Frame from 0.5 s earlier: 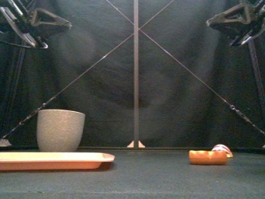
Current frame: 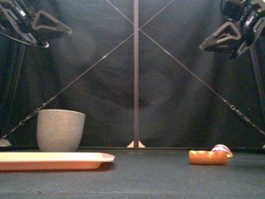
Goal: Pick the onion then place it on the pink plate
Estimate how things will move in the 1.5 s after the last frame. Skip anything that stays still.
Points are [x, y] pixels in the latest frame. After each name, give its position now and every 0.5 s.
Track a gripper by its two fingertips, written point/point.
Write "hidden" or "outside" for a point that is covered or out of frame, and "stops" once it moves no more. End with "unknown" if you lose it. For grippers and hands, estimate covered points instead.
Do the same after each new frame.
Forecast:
left gripper: [72, 32]/[71, 34] [72, 33]/[71, 35] [71, 38]/[70, 40] [70, 43]/[69, 45]
right gripper: [200, 47]/[202, 49] [212, 98]/[213, 110] [220, 128]/[220, 134] [221, 146]/[218, 146]

